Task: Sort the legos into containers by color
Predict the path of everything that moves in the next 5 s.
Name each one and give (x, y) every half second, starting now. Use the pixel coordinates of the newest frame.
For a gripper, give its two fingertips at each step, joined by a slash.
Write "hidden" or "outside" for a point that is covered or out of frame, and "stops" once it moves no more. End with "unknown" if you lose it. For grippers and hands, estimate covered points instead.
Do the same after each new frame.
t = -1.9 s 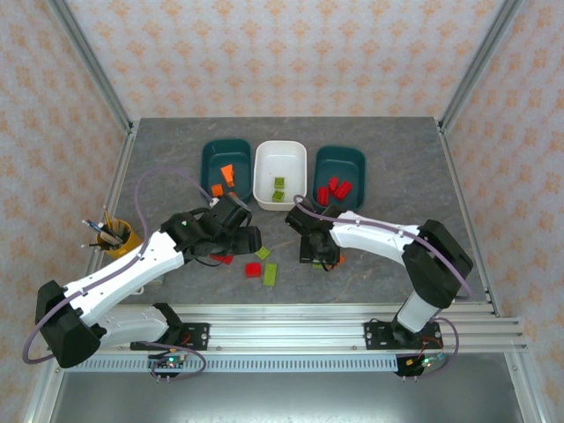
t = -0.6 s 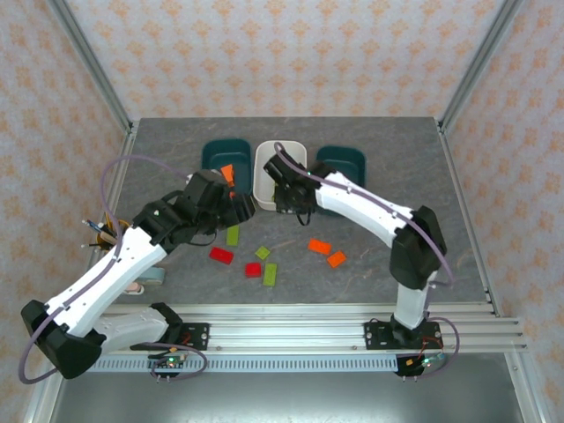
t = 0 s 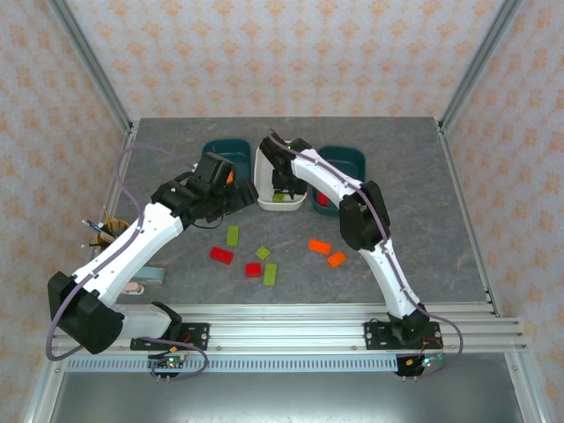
long orange lego brick: (320, 247) (320, 247) (320, 247) (320, 247) (320, 247) (320, 247) (320, 247) (320, 246) (319, 245) (284, 219) (231, 185)
robot's left gripper: (224, 207)/(251, 194) (218, 212)/(246, 200) (228, 225)/(255, 217) (243, 240)/(267, 234) (238, 242)/(261, 236) (284, 237)/(305, 239) (307, 250)/(327, 238) (315, 256)/(326, 240) (317, 253)/(321, 246) (279, 216)/(285, 209) (223, 187)/(231, 184)
robot's right gripper: (284, 191)/(296, 192) (280, 175)/(296, 176) (322, 219)/(341, 219) (336, 235)/(356, 239) (330, 233)/(350, 237) (344, 230)/(363, 236) (357, 232)/(379, 240) (360, 233)/(382, 241) (359, 234)/(381, 241) (337, 229)/(358, 233) (279, 196)/(301, 200)

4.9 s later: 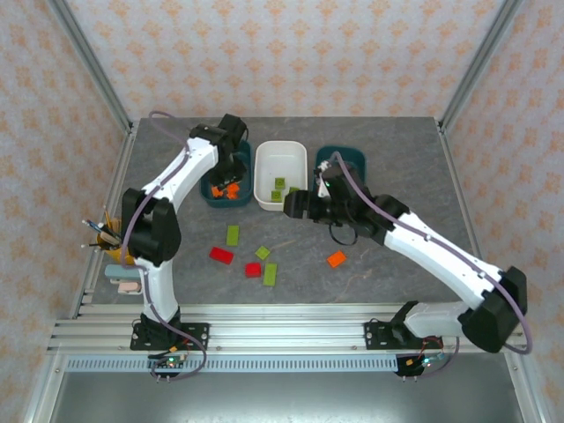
short red lego brick: (253, 270) (253, 270) (253, 270) (253, 270) (251, 270) (250, 270) (248, 270) hidden (345, 202) (343, 201) hidden
robot's left gripper: (226, 187)/(234, 183) (225, 189)/(235, 188) (220, 191)/(239, 191) (181, 209)/(208, 201) (175, 253)/(201, 243) (180, 258)/(204, 248) (181, 259)/(206, 249) (198, 246)/(221, 237) (250, 212)/(274, 208) (256, 206)/(280, 201) (230, 211)/(256, 206)
robot's right gripper: (287, 205)/(309, 209) (275, 193)/(297, 197) (279, 206)/(303, 208) (248, 254)/(269, 248) (244, 265)/(265, 263) (242, 269)/(260, 269) (242, 268)/(255, 268) (265, 218)/(277, 219) (338, 193)/(349, 195) (336, 197)/(352, 200) (322, 175)/(341, 178)

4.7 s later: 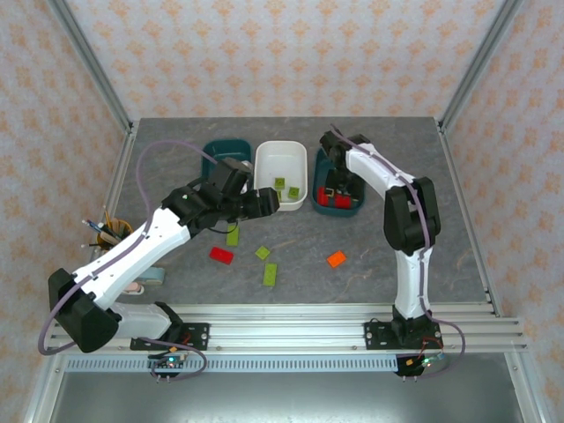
long green lego brick: (233, 235) (233, 235) (233, 235) (236, 228) (243, 209) (264, 172) (271, 184) (265, 184) stops
robot's left gripper: (249, 206)/(274, 201) (217, 222)/(242, 216) (218, 234)/(238, 233) (228, 238)/(240, 238) (229, 232)/(238, 232) (259, 173)/(268, 172) (262, 183)/(271, 183) (259, 178)/(279, 176) (226, 171)/(252, 162) (156, 256)/(186, 237) (138, 271)/(167, 249)
robot's right gripper: (335, 195)/(353, 198) (299, 196)/(318, 198) (286, 230)/(304, 228) (286, 227)/(303, 225) (291, 220)/(309, 220) (313, 171)/(337, 181) (309, 161)/(334, 176) (314, 170)/(340, 183) (295, 208)/(323, 208) (223, 271)/(241, 251) (221, 265)/(235, 251)

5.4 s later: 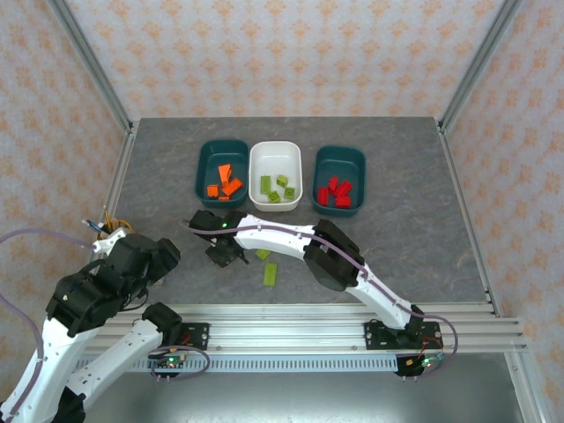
small green lego brick: (263, 253) (263, 253) (263, 253) (263, 253) (263, 253) (263, 253) (263, 253) (264, 252) (268, 227) hidden (271, 170)
robot's left gripper: (142, 271)/(170, 249) (194, 241)/(221, 226) (252, 204)/(282, 195) (267, 188)/(297, 181) (254, 200)/(285, 192) (249, 244)/(273, 232) (256, 261)/(273, 248) (260, 255)/(269, 248) (262, 241)/(270, 236) (264, 171)/(272, 166) (266, 170)/(274, 167)
robot's right gripper: (223, 258)/(230, 252) (271, 197)/(280, 195) (329, 166)/(337, 169) (325, 165)/(335, 170) (325, 151)/(343, 158) (304, 228)/(328, 228) (301, 245)/(324, 242) (300, 244)/(324, 241) (299, 237)/(323, 235) (301, 187)/(325, 195) (301, 166)/(325, 182)

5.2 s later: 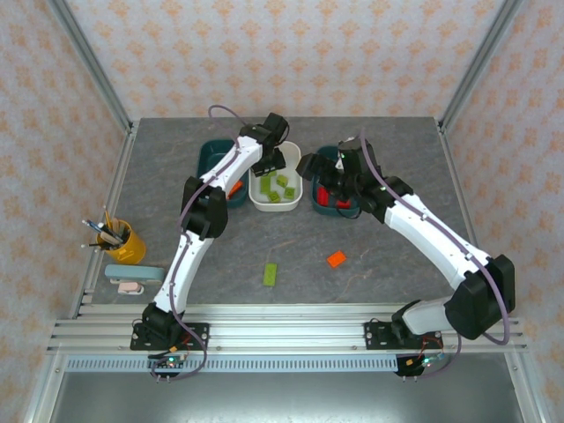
short orange lego brick: (336, 259) (336, 259) (336, 259) (336, 259) hidden hidden hidden (232, 165) (237, 163) (241, 169) (241, 169)
robot's left gripper: (262, 172)/(276, 168) (258, 159)/(277, 152) (253, 184)/(275, 181) (308, 245)/(328, 258) (327, 253)/(343, 266) (332, 255)/(340, 261) (267, 172)/(278, 172) (227, 165)/(237, 162) (232, 164)/(243, 160) (225, 169)/(242, 163) (216, 197)/(244, 189)
robot's right gripper: (301, 167)/(326, 182) (306, 180)/(333, 191) (327, 197)/(354, 205) (362, 234)/(385, 254) (380, 239)/(398, 265) (380, 237)/(398, 263) (332, 204)/(355, 217) (276, 187)/(300, 194) (276, 187)/(300, 194) (277, 197)/(302, 202) (264, 259)/(289, 258)

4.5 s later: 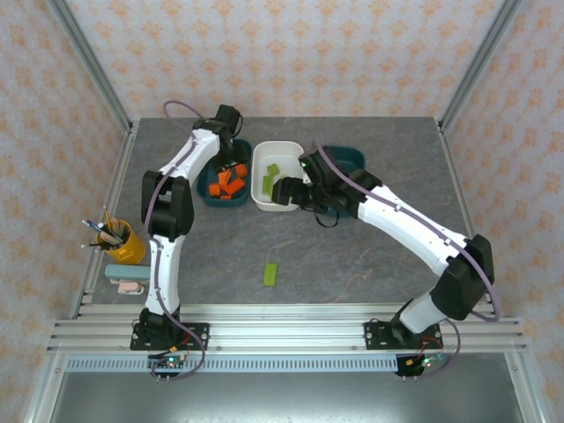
long green lego brick: (270, 274) (269, 274) (269, 273) (269, 273) (274, 227) (284, 168) (285, 168) (288, 169) stops
robot's left gripper: (225, 169)/(242, 163) (217, 195)/(244, 187) (188, 251)/(218, 245) (186, 259)/(215, 253) (205, 240)/(235, 233) (218, 189)/(242, 174) (223, 182)/(247, 167) (223, 184)/(246, 169) (213, 187)/(238, 172) (200, 219)/(229, 206) (156, 211)/(190, 201)
robot's right gripper: (277, 196)/(302, 201) (265, 258)/(290, 257) (261, 274)/(282, 276) (267, 273)/(276, 275) (271, 226)/(279, 228) (282, 169)/(289, 170) (284, 167)/(292, 167) (279, 168)/(295, 169) (297, 144)/(317, 147) (342, 212)/(375, 217) (391, 201)/(425, 214)

